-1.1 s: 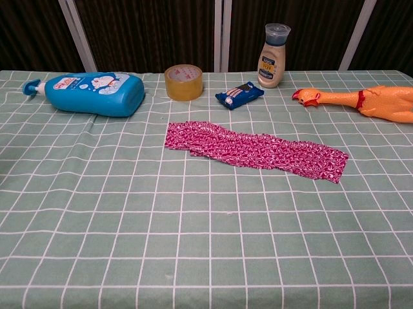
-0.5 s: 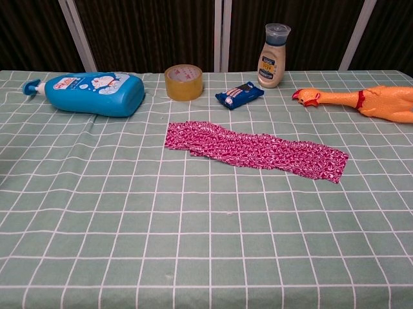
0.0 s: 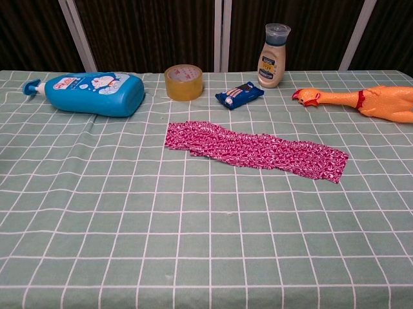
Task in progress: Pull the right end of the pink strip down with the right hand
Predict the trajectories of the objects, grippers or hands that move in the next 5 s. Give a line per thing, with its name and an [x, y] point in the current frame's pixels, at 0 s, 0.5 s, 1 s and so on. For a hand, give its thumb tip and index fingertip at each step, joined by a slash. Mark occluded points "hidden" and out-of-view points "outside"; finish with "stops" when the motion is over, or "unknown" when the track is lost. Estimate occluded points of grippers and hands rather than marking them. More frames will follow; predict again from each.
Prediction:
pink patterned playing card: [328, 165] [328, 165] [328, 165] [328, 165] [328, 167] [328, 170] [318, 179] [301, 196] [296, 205] stops
right robot hand: outside [412, 153]/[367, 146] [381, 165]/[345, 160] [365, 164]/[332, 152] [365, 173]/[332, 161] [369, 181]/[333, 170] [360, 190]/[324, 180] [343, 208]/[307, 201] [335, 207]/[305, 208] [352, 156]/[321, 149] [342, 163]/[314, 156]

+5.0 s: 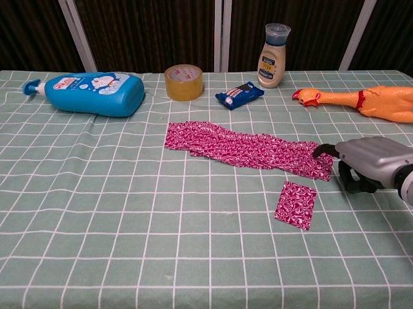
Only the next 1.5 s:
pink patterned playing card: [318, 163] [338, 171] [364, 180] [383, 187]
right robot hand: [342, 163]/[314, 156] [365, 174]/[333, 165] [393, 187]/[359, 174] [412, 198]/[378, 180]

